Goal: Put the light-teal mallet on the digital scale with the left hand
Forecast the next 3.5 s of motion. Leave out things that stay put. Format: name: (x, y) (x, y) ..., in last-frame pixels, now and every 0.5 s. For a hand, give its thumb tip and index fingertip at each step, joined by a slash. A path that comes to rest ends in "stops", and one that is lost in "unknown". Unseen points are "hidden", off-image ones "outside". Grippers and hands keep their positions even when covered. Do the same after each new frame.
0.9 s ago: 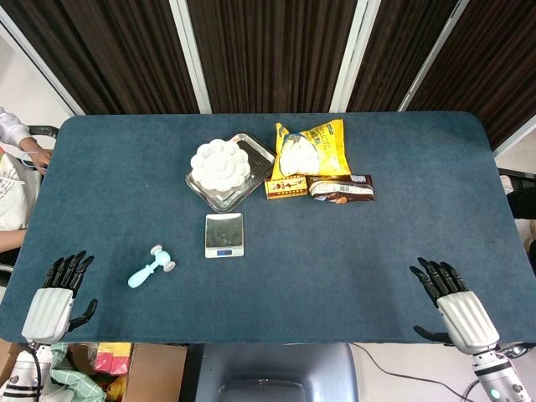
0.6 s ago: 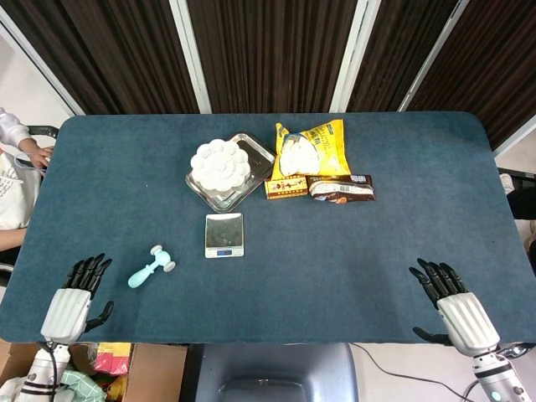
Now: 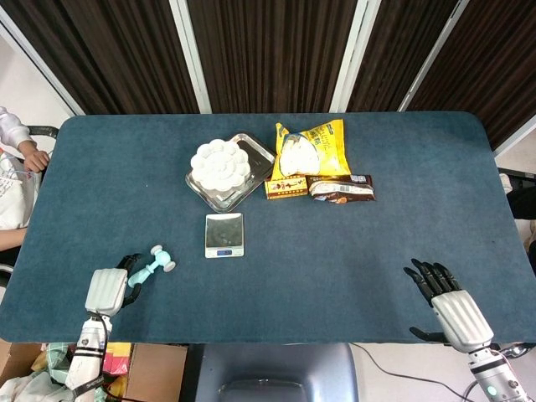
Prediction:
light-teal mallet: (152, 266) (152, 265) (151, 256) (180, 230) (229, 232) stops
left robot hand: (139, 284)/(142, 255) (142, 280)/(143, 261) (144, 269)/(143, 254) (173, 243)/(171, 229) (220, 244)/(219, 227) (220, 243)/(219, 226) (216, 244)/(219, 215) (213, 250)/(218, 214)
right robot hand: (410, 328)/(404, 268) (413, 327)/(408, 267) (415, 330)/(411, 269) (418, 331)/(414, 269) (420, 327)/(417, 265) stops

